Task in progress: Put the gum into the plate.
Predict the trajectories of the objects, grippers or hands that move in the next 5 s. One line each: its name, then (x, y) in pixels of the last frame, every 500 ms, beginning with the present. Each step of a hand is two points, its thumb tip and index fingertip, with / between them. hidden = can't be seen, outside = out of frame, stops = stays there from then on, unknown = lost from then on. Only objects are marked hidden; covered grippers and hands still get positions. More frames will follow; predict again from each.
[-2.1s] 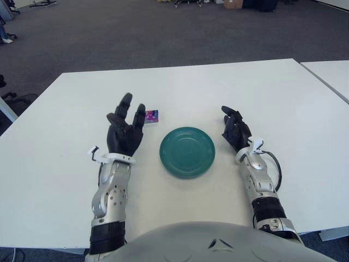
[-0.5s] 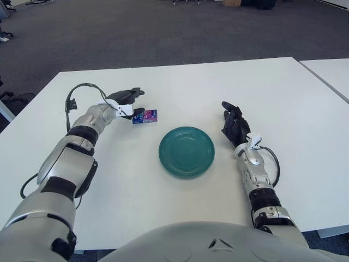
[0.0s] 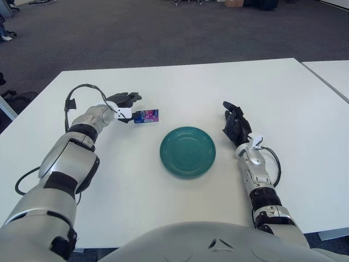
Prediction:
blue and pink gum pack: (146, 117) (146, 117) (146, 117) (147, 117) (145, 117) (146, 119) (148, 113) (152, 91) (158, 86) (168, 103) (181, 125)
left robot hand: (140, 114)/(141, 98) (146, 122)/(145, 104) (147, 128)/(146, 109) (149, 130)/(146, 111) (141, 127)/(145, 111) (140, 127)/(146, 111) (142, 119)/(150, 104) (145, 98)/(156, 80) (150, 93)/(163, 73) (159, 109)/(175, 91) (172, 129)/(189, 114)

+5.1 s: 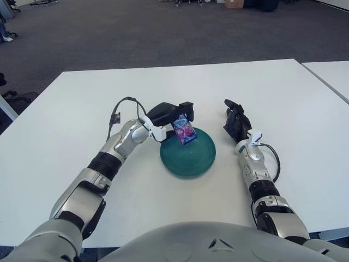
blue and pink gum pack: (184, 129) (187, 141) (191, 147) (194, 149) stops
green plate: (187, 152) (187, 152) (188, 149) (190, 145) stops
left robot hand: (174, 133)/(191, 119) (178, 143)/(195, 131) (181, 150)/(197, 137) (182, 156)/(200, 138) (179, 159)/(202, 133) (177, 143)/(198, 109) (174, 106)/(172, 70) (156, 103)/(148, 80) (148, 112)/(140, 94) (143, 122)/(134, 106) (140, 130)/(130, 115)

